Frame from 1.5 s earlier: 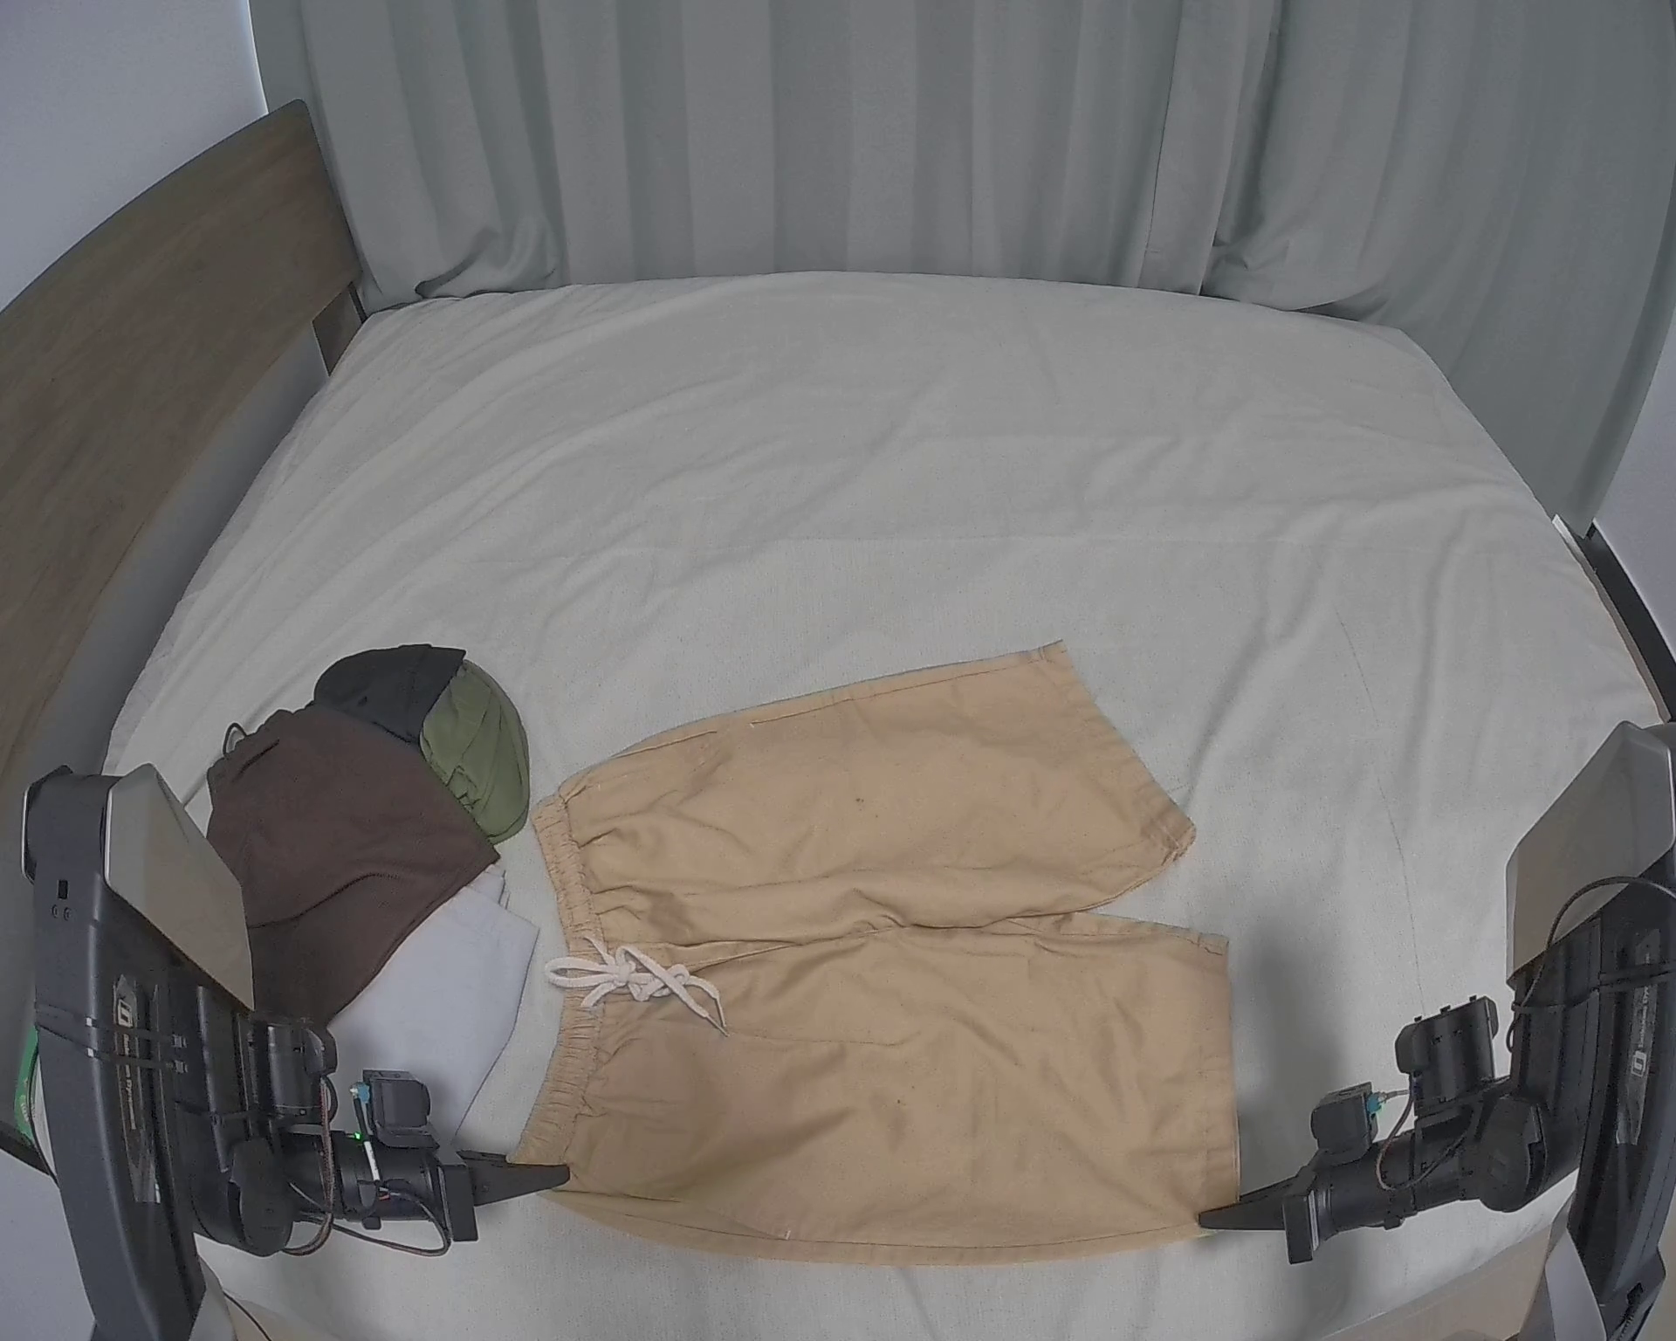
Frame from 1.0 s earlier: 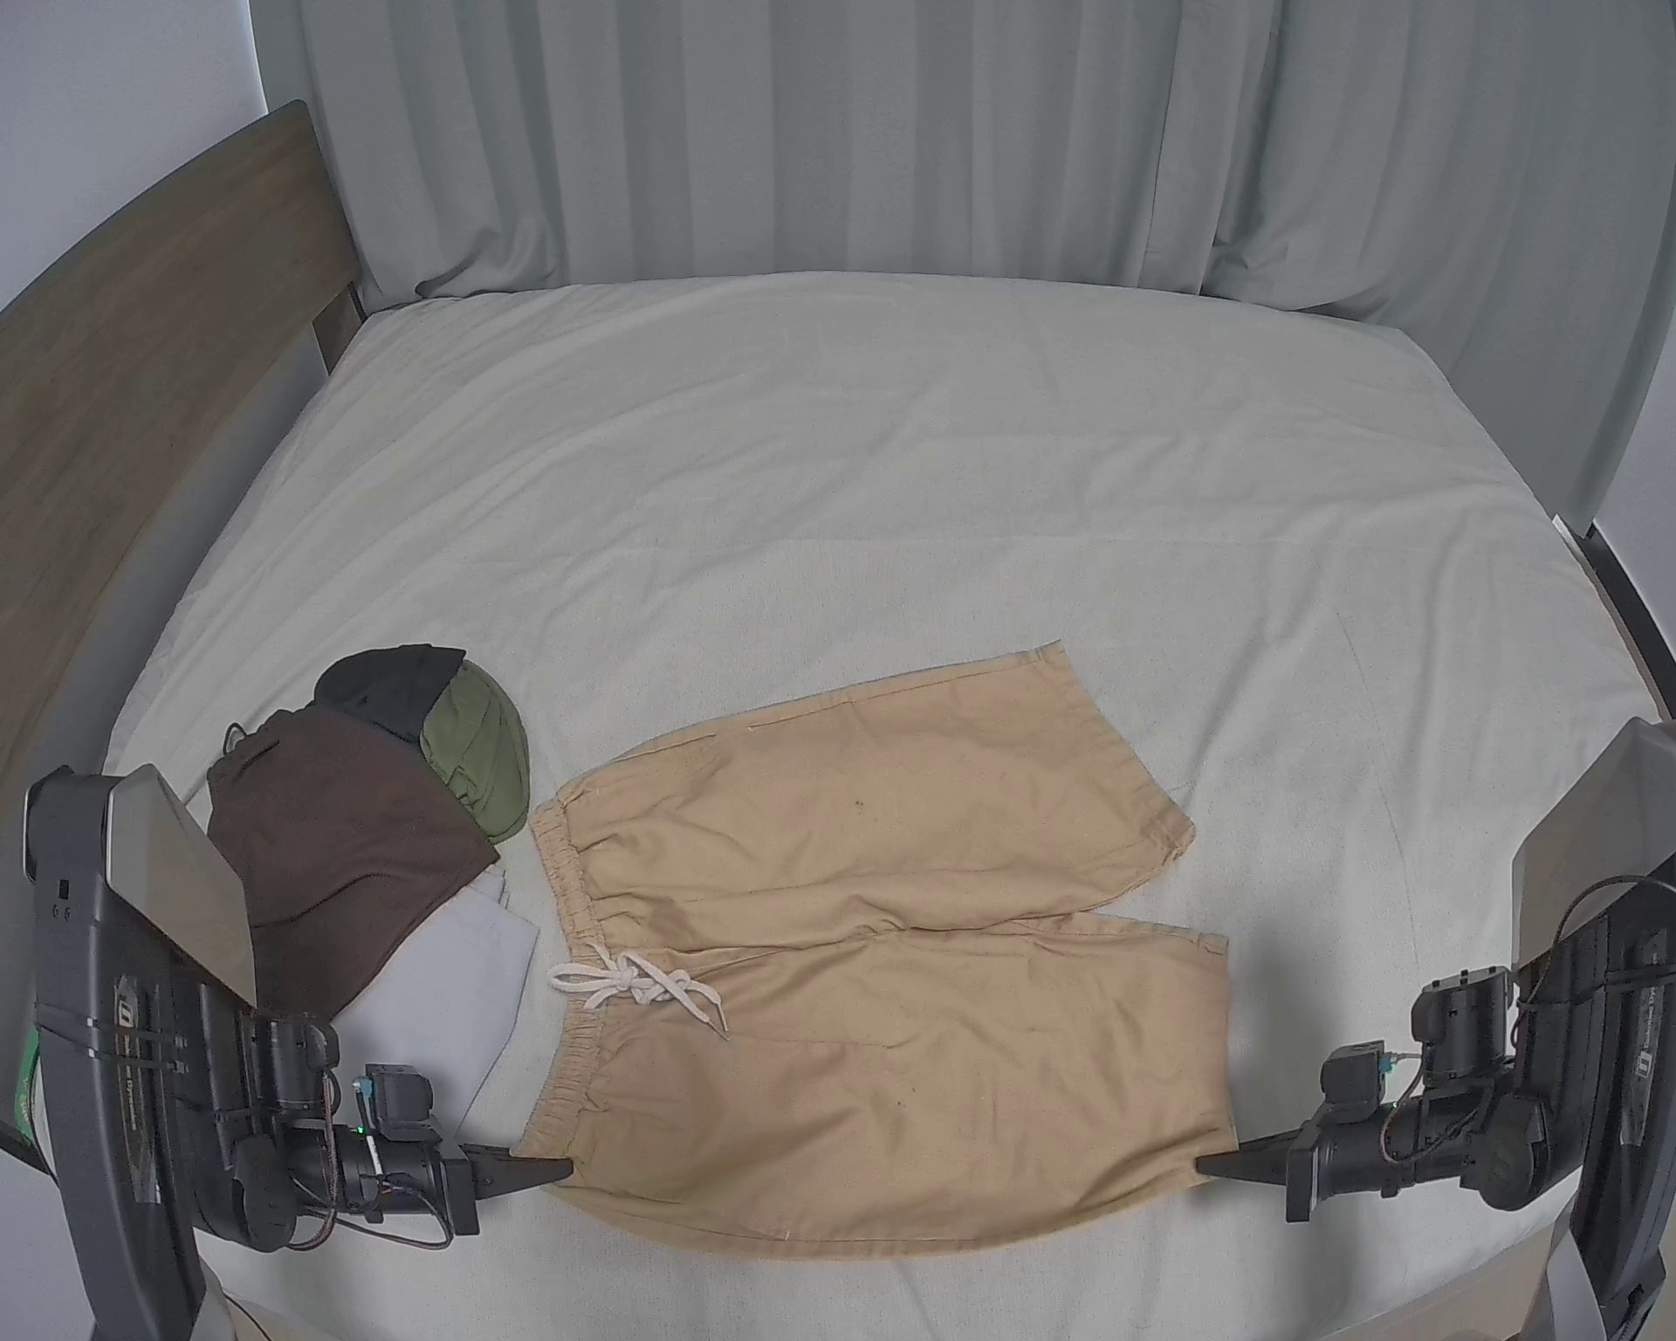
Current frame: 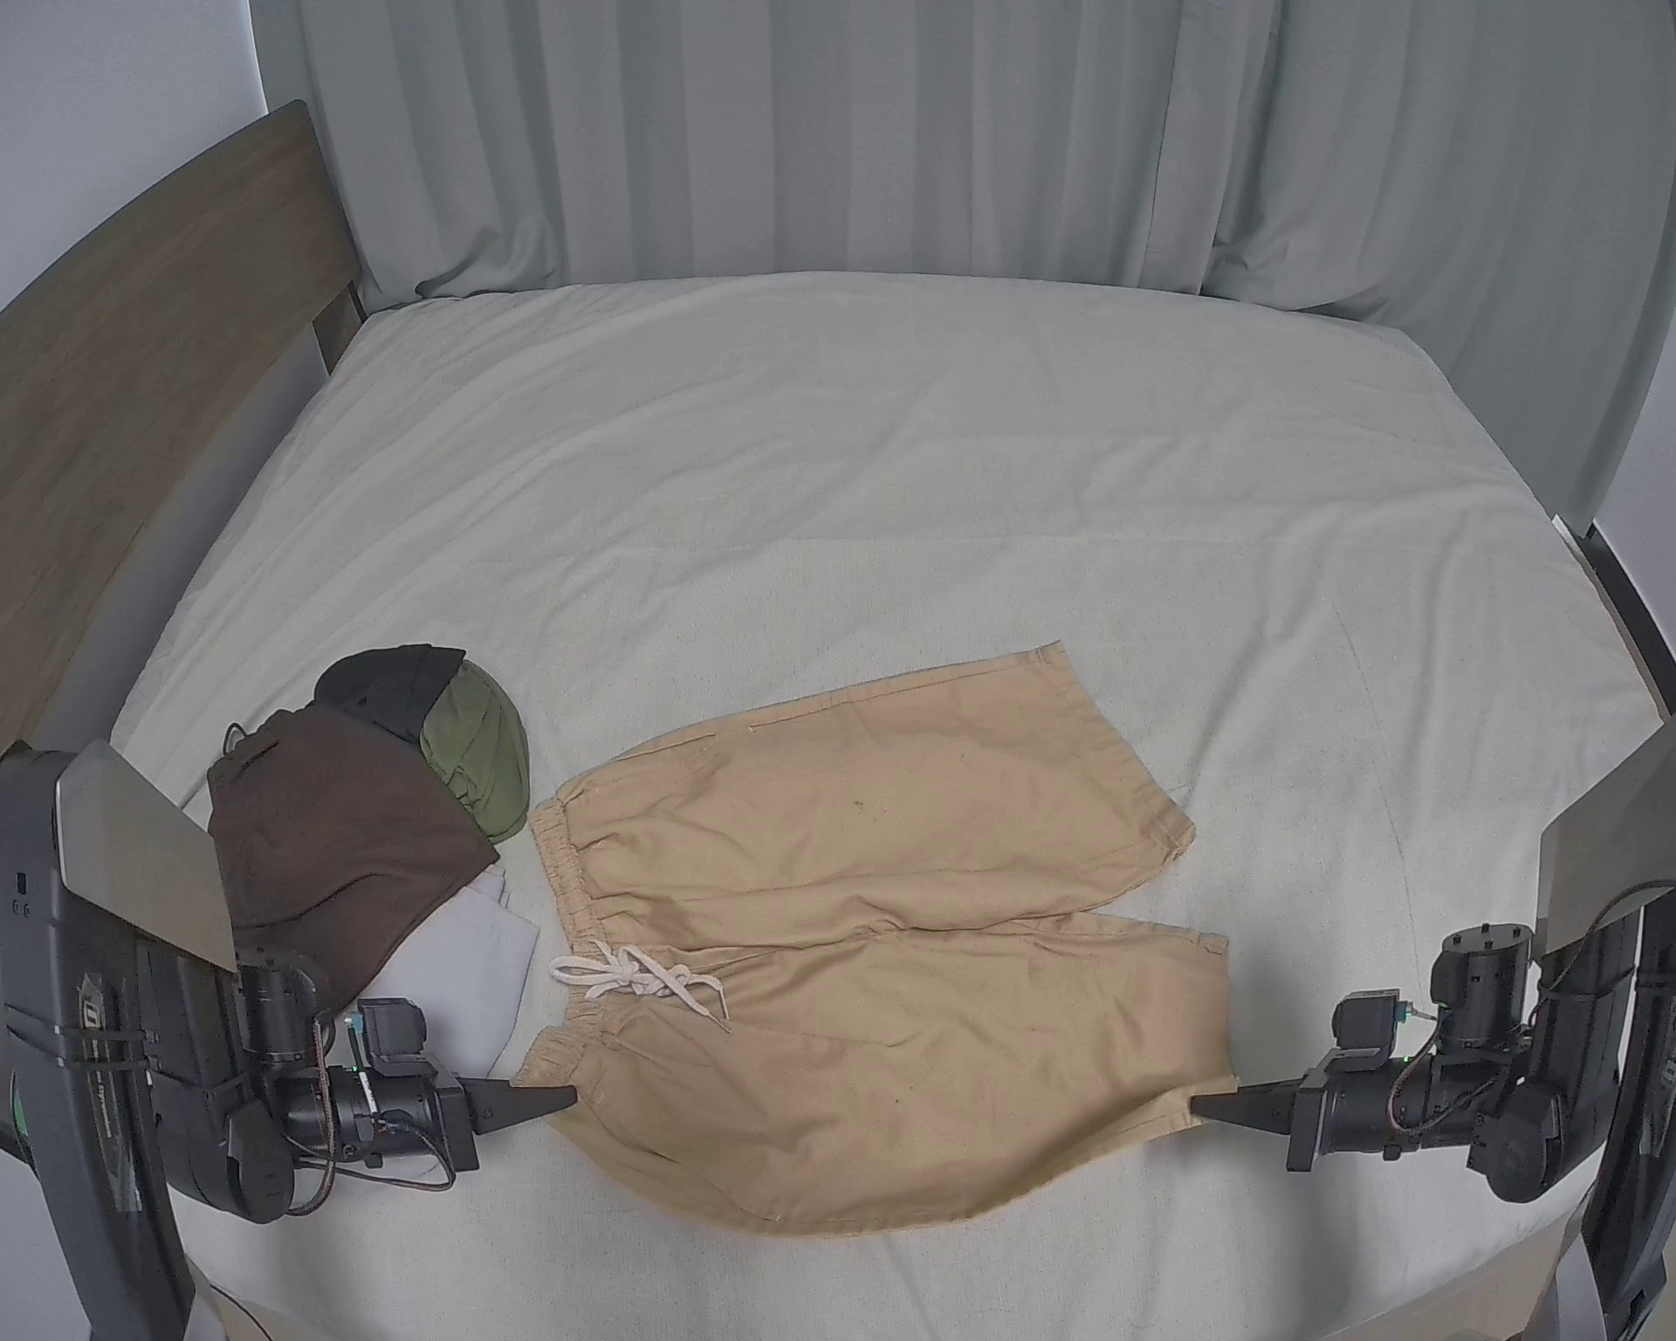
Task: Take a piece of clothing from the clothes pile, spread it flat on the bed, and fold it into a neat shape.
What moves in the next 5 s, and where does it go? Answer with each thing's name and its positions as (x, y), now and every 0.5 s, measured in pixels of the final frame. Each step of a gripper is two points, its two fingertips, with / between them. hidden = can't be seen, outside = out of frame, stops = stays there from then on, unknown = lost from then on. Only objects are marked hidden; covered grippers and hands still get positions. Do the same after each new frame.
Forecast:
tan shorts: (883, 951) (879, 935) (876, 919) (872, 904) (874, 891) (876, 879) (876, 864) (878, 841) (880, 824) stops
robot's left gripper: (569, 1095)/(572, 1098) (568, 1077)/(571, 1079) (560, 1040)/(563, 1041) (553, 1001)/(556, 1002) (548, 974)/(552, 974) (553, 957)/(557, 958) (547, 942)/(551, 943) (536, 914)/(540, 914) (529, 883)/(532, 882) (528, 857)/(532, 855) (534, 854)/(538, 852)
robot's right gripper: (1195, 1101)/(1198, 1099) (1195, 1072)/(1198, 1070) (1199, 1021)/(1202, 1020) (1206, 961)/(1208, 960) (1210, 916)/(1213, 915) (1208, 864)/(1210, 864) (1202, 799)/(1205, 798) (1193, 716)/(1195, 715) (1180, 636)/(1182, 636) (1171, 646)/(1173, 646) (1138, 644)/(1141, 645)

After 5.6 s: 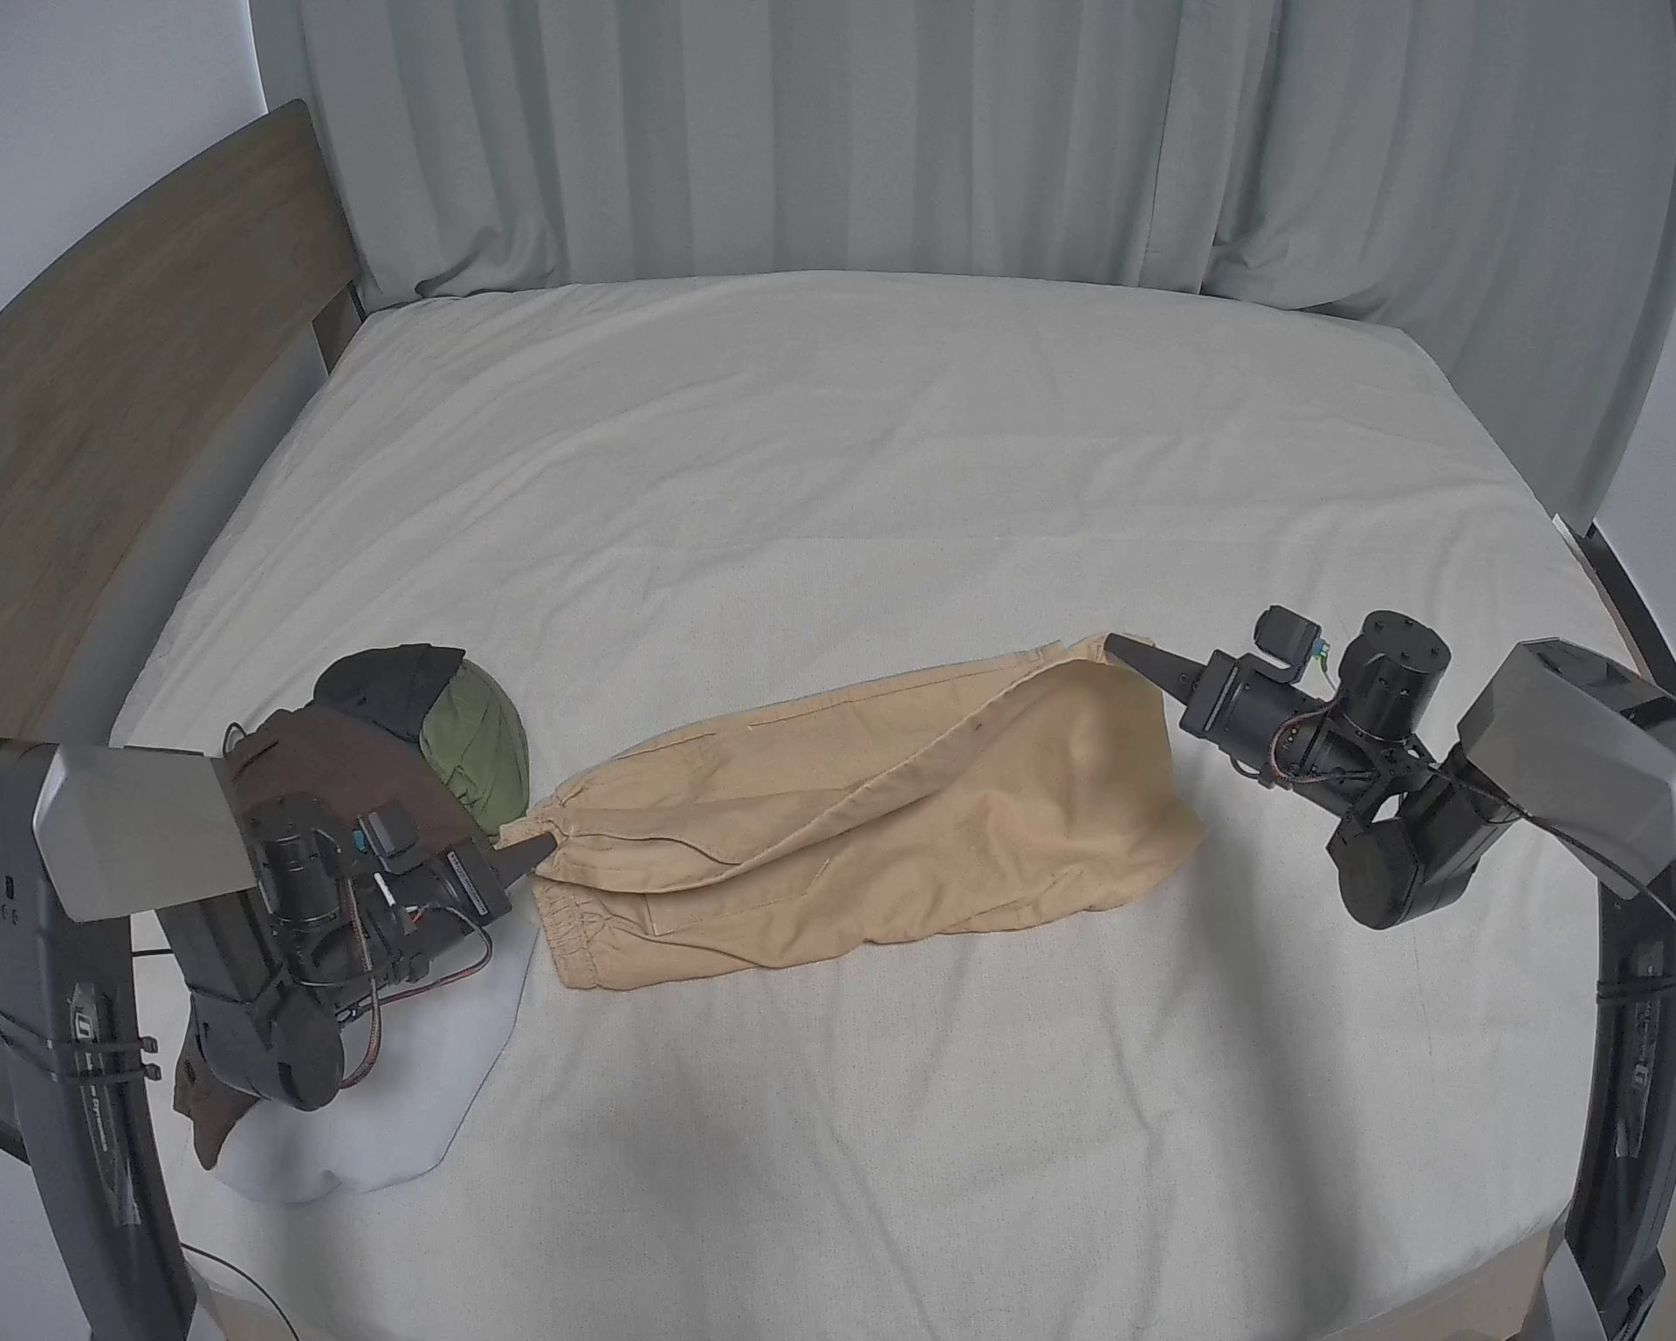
robot's left gripper: (548, 846)/(552, 843) (549, 846)/(554, 842) (511, 835)/(560, 782) (505, 820)/(554, 766) (496, 778)/(543, 720) (503, 704)/(550, 648) (513, 652)/(569, 610) (512, 647)/(575, 616) (513, 653)/(577, 623) (525, 686)/(592, 660) (557, 720)/(626, 697)
robot's right gripper: (1113, 638)/(1115, 639) (1099, 636)/(1102, 637) (1076, 636)/(1119, 655) (1075, 690)/(1121, 703) (1075, 780)/(1121, 785) (1073, 838)/(1121, 839) (1075, 884)/(1126, 882) (1076, 904)/(1127, 903) (1049, 888)/(1110, 898) (986, 855)/(1050, 879) (973, 852)/(1034, 876)

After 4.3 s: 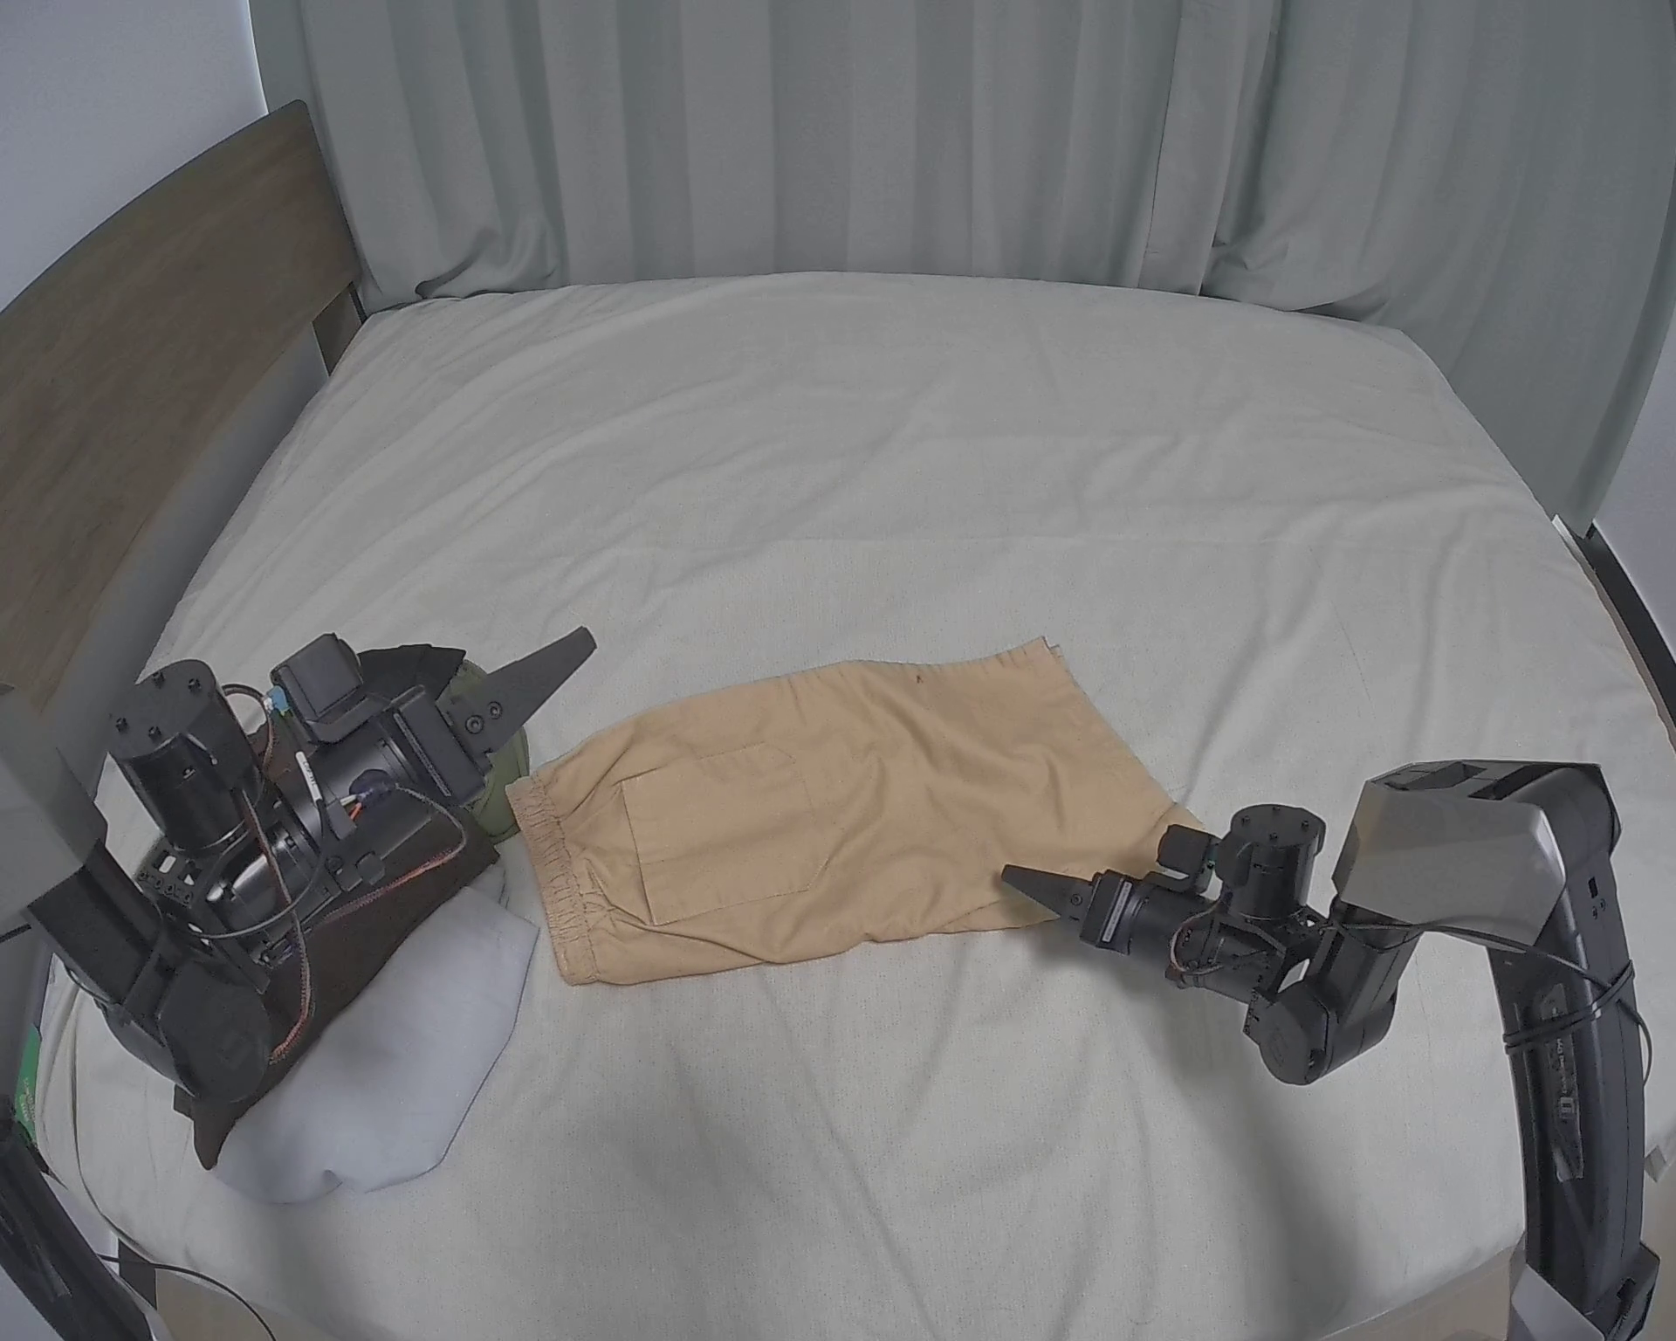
tan shorts: (848, 817) (848, 817) (848, 817) (855, 824) (877, 850) (909, 888) (938, 930) (953, 956) stops
robot's left gripper: (521, 674)/(587, 646) (535, 703)/(602, 677) (561, 726)/(630, 703) (561, 725)/(631, 702) (564, 731)/(632, 706) (566, 729)/(634, 704) (570, 738)/(640, 716) (571, 737)/(641, 715) (568, 730)/(639, 709) (569, 749)/(642, 735) (591, 790)/(666, 785)
robot's right gripper: (1008, 871)/(1072, 888) (972, 852)/(1035, 876) (1002, 869)/(1008, 872) (1010, 884)/(1013, 886) (1035, 906)/(1039, 908) (1068, 966)/(1072, 967) (1107, 1043)/(1112, 1044) (1104, 1069)/(1126, 1075) (1052, 1156)/(1132, 1148) (1045, 1094)/(1113, 1062) (1060, 1031)/(1119, 985)

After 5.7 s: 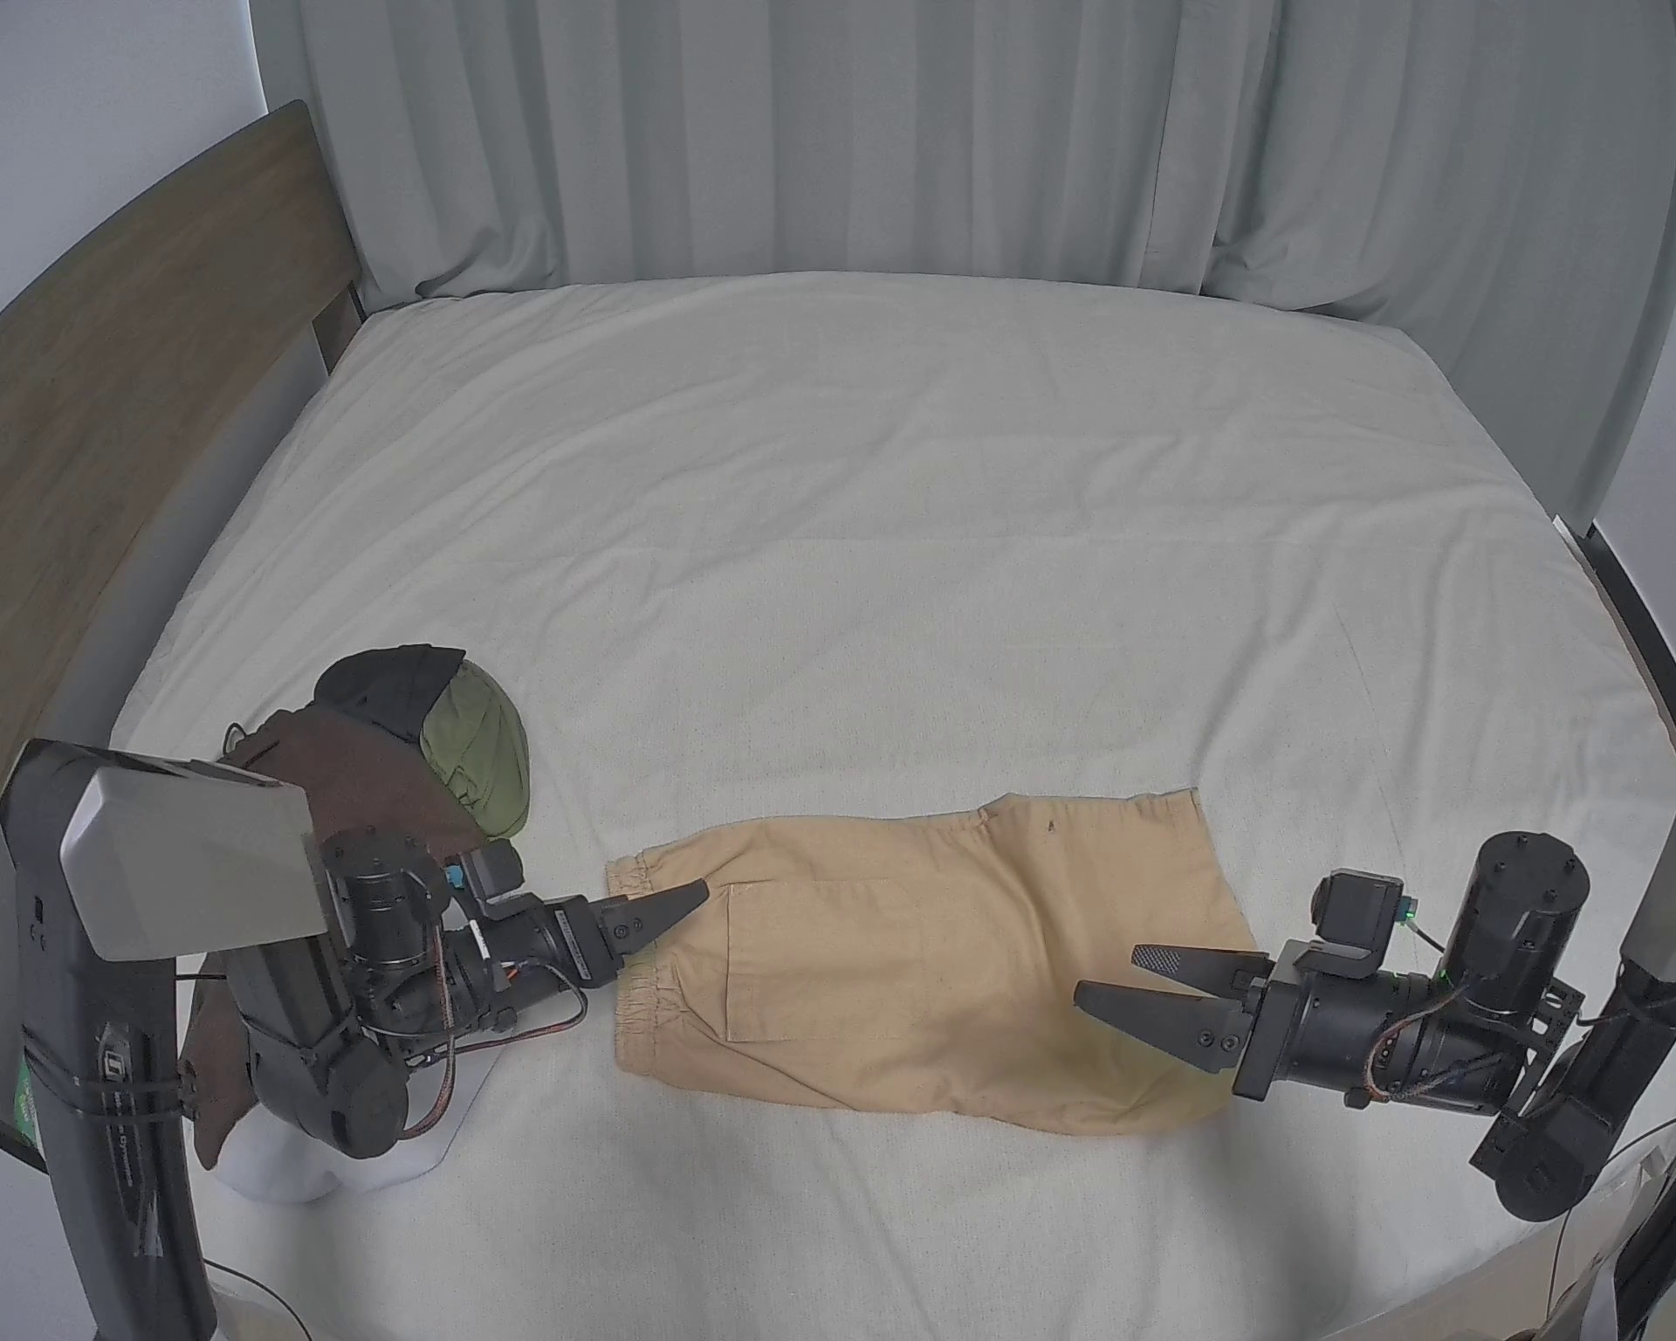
tan shorts: (956, 961) (956, 961) (956, 961) (956, 961) (956, 961) (955, 961) (953, 961) (934, 969) (915, 977) (896, 985) (894, 987)
robot's left gripper: (627, 902)/(703, 892) (602, 936)/(674, 922) (611, 963)/(682, 949) (637, 967)/(702, 938) (659, 961)/(727, 929) (675, 960)/(700, 947) (680, 960)/(688, 956) (662, 965)/(669, 962) (632, 972)/(639, 969) (602, 973)/(609, 970) (603, 966)/(609, 963)

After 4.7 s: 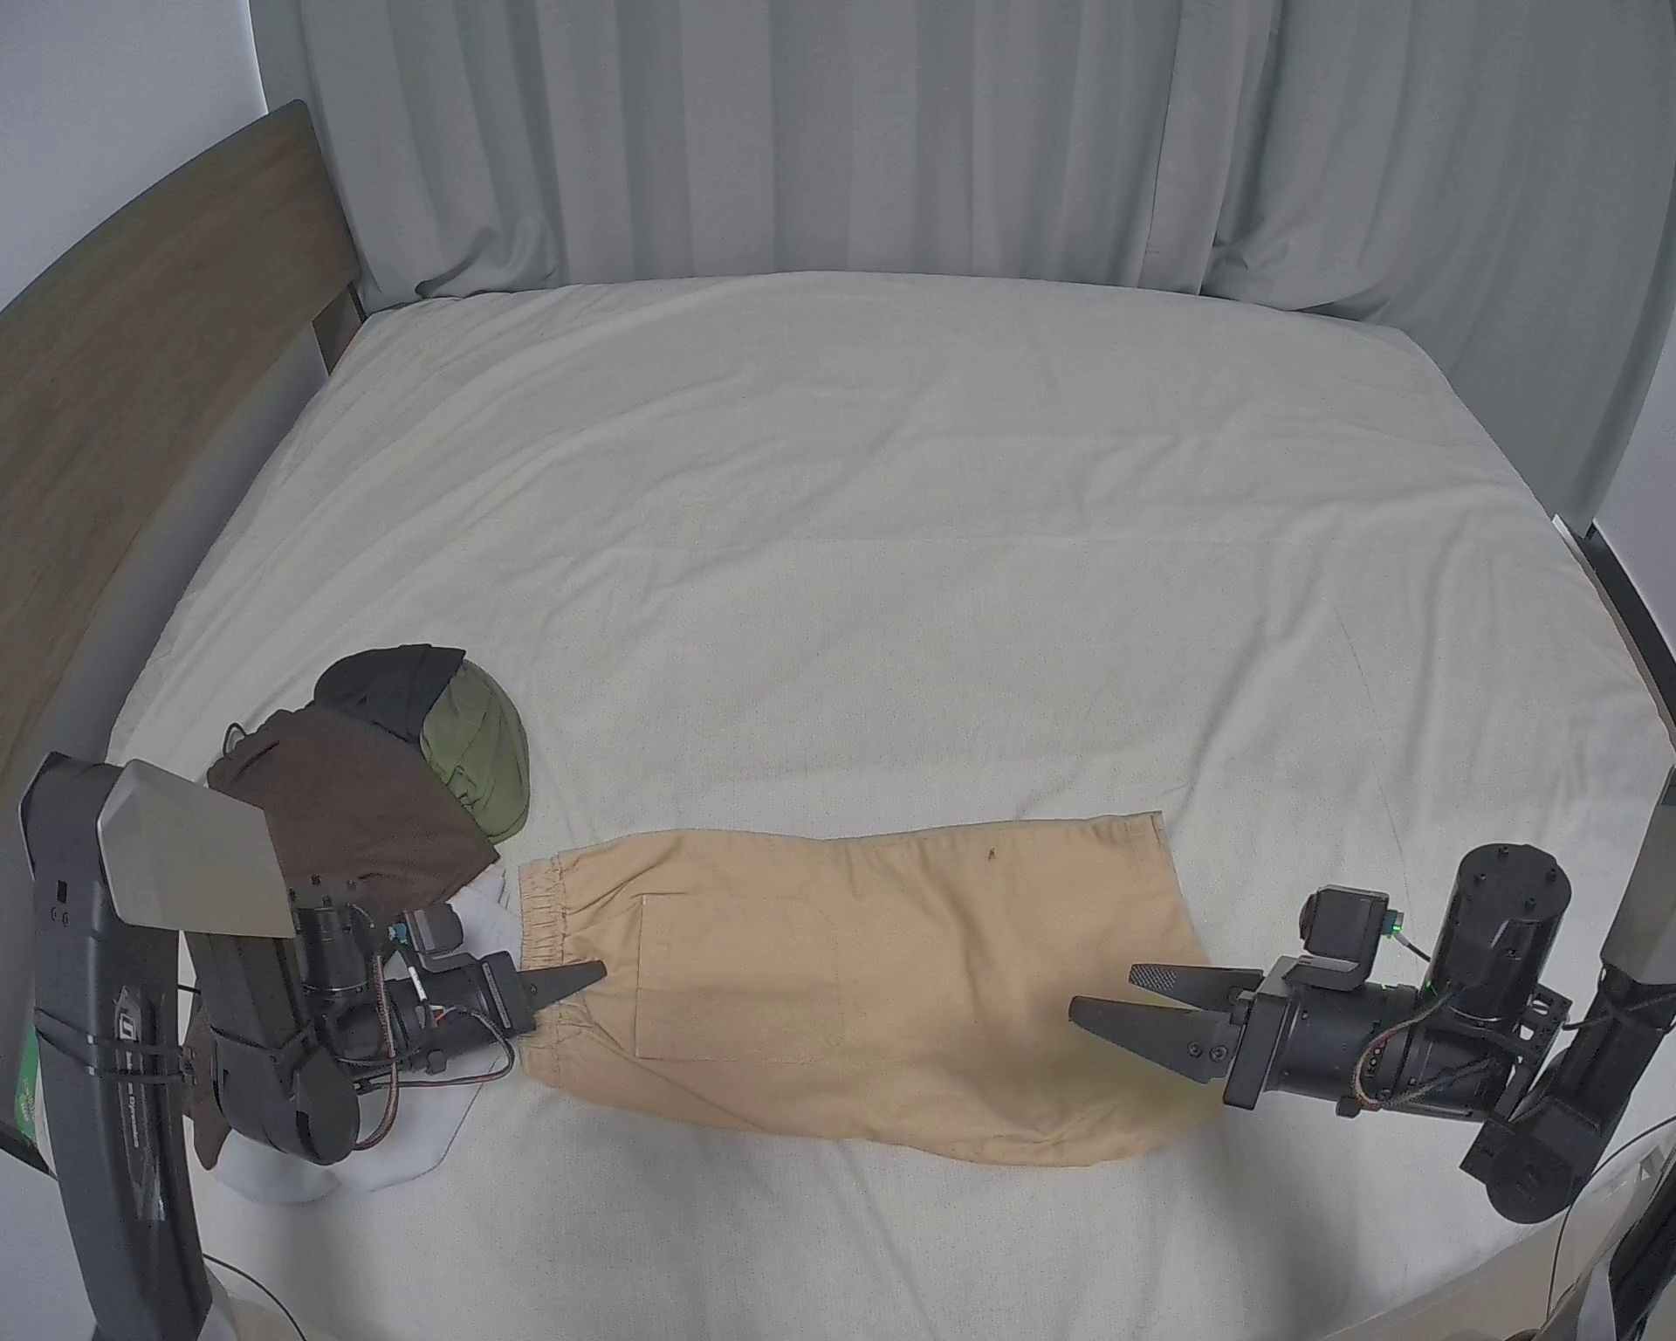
tan shorts: (890, 987) (896, 987) (898, 982) (906, 978) (917, 970) (931, 960) (950, 955) (973, 951) (1004, 953) (1036, 963) (1053, 973)
robot's left gripper: (595, 973)/(602, 970) (615, 959)/(622, 957) (628, 941)/(634, 939) (649, 930)/(656, 927) (679, 905)/(686, 901) (716, 874)/(722, 869) (757, 865)/(764, 860) (813, 855)/(819, 848) (882, 853)/(887, 845) (963, 889)/(969, 882) (1014, 918)/(1021, 911)
robot's right gripper: (1076, 1002)/(1135, 967) (1078, 1001)/(1137, 967) (1078, 1001)/(1137, 967) (1086, 989)/(1144, 956) (1102, 964)/(1158, 934) (1105, 960)/(1160, 929) (1106, 952)/(1162, 923) (1117, 924)/(1171, 899) (1123, 888)/(1173, 871) (1152, 792)/(1195, 793) (1176, 757)/(1216, 762)

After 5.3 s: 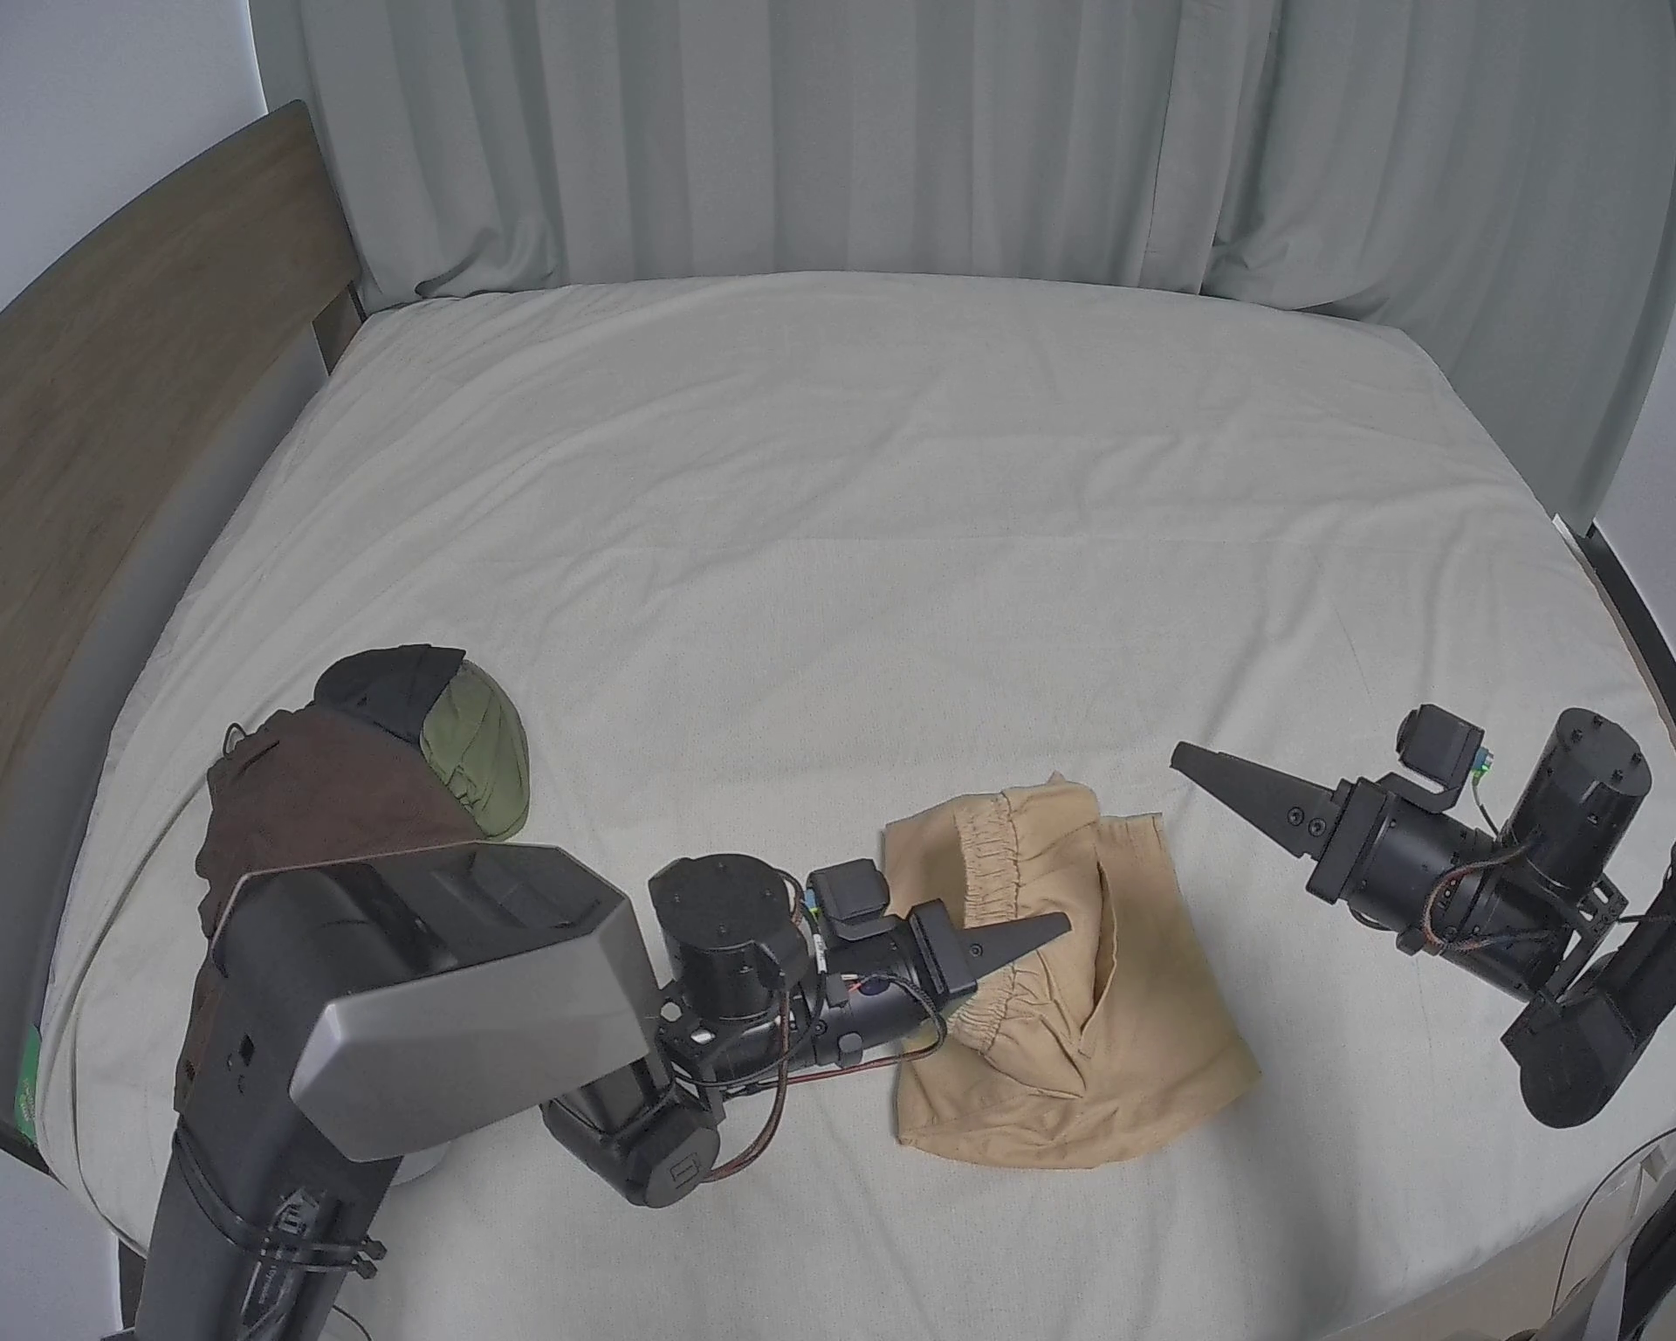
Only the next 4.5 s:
robot's left gripper: (1055, 930)/(1062, 924) (1064, 950)/(1072, 943) (1024, 958)/(1086, 916) (911, 900)/(980, 875) (696, 808)/(786, 855) (558, 800)/(645, 881) (505, 787)/(587, 868) (506, 791)/(588, 872) stops
robot's right gripper: (1182, 749)/(1221, 756) (1183, 747)/(1222, 754) (1176, 764)/(1216, 770) (1126, 859)/(1179, 864) (1104, 993)/(1172, 977) (1102, 1027)/(1171, 1010) (1098, 1094)/(1174, 1071) (1092, 1072)/(1169, 1049) (1111, 930)/(1186, 927) (1110, 943)/(1186, 942)

